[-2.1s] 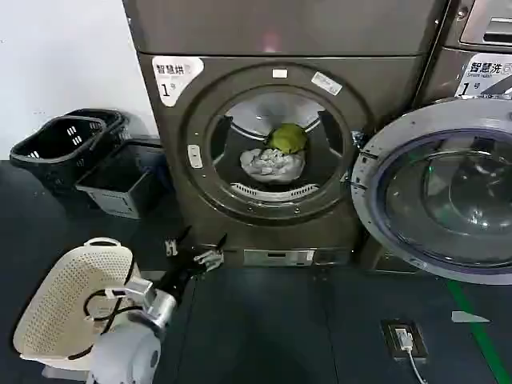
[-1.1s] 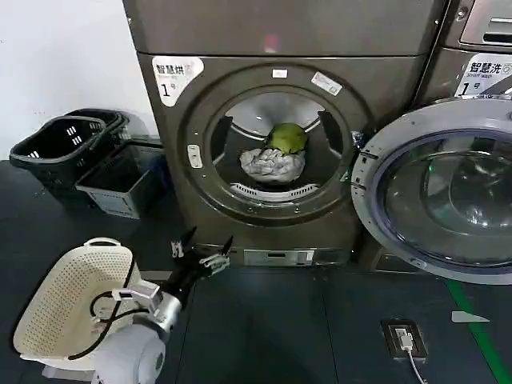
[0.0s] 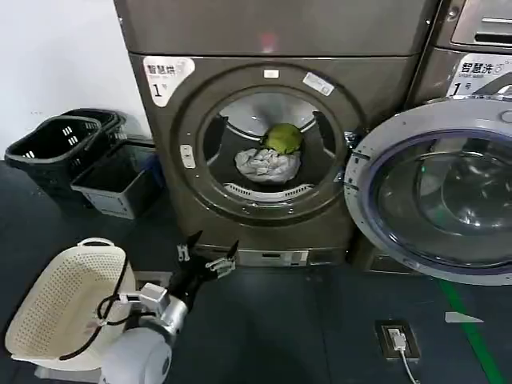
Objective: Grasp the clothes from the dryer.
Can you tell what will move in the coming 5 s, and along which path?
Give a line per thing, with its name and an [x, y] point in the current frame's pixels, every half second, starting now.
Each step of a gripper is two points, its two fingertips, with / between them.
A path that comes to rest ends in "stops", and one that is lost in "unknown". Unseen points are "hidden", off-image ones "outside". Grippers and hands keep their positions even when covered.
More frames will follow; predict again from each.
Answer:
light grey garment: [268, 166] [262, 165] [255, 166] [249, 165] [242, 165] [239, 165] [238, 166] [238, 166] [238, 169] [238, 172] [238, 176]
robot's left gripper: [206, 236]/[233, 243] [208, 236]/[235, 244] [208, 236]/[235, 244] [209, 237]/[236, 245] [208, 238]/[236, 246] [204, 237]/[232, 245] [198, 234]/[226, 241] [195, 232]/[223, 239] [196, 232]/[224, 238] [199, 234]/[227, 240] [199, 234]/[228, 241]

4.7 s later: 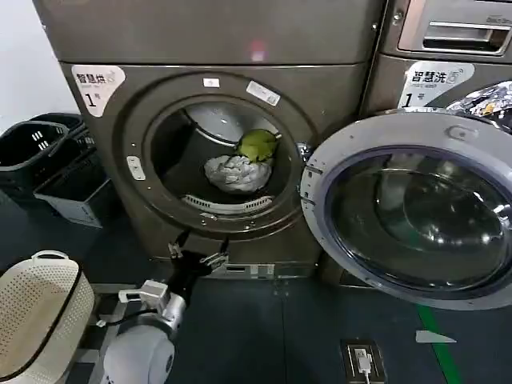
light grey garment: [238, 174] [238, 178] [237, 182] [236, 186] [236, 191] [234, 197] [232, 202] [228, 209] [227, 215] [227, 218] [226, 221]
robot's left gripper: [198, 234]/[227, 240] [201, 235]/[230, 241] [202, 234]/[230, 241] [203, 234]/[231, 241] [203, 234]/[232, 241] [206, 235]/[234, 242] [205, 235]/[234, 242] [205, 234]/[233, 241] [197, 228]/[227, 234] [192, 208]/[220, 221] [216, 177]/[231, 198]

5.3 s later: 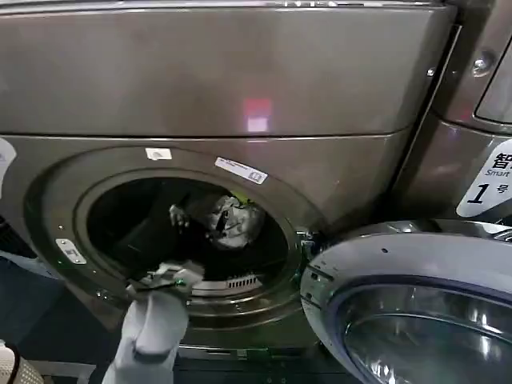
robot's left gripper: [225, 184]/[232, 207] [230, 197]/[230, 222] [227, 201]/[226, 224] [229, 197]/[229, 219] [231, 201]/[229, 222] [228, 202]/[227, 222] [227, 198]/[227, 219] [232, 200]/[233, 221] [225, 210]/[227, 230] [223, 212]/[226, 232] [231, 224]/[232, 229]

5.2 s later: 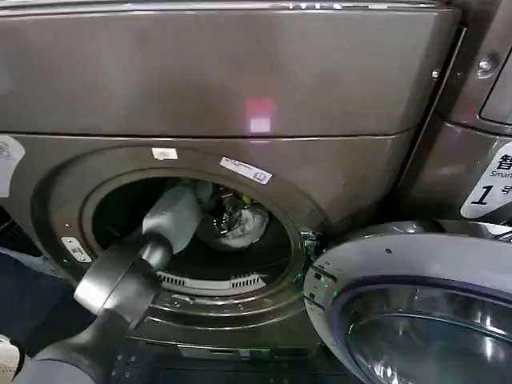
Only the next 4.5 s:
light grey garment: [231, 223] [230, 223] [230, 223] [231, 212] [229, 194] [227, 196] [224, 204] [221, 211] [220, 215] [220, 216]
robot's left gripper: [232, 226]/[233, 228] [230, 228]/[230, 230] [231, 225]/[231, 225] [233, 198]/[233, 198] [238, 173]/[238, 173] [232, 163]/[232, 163] [215, 175]/[215, 175] [208, 196]/[208, 196] [207, 205]/[207, 205] [207, 206]/[207, 206]

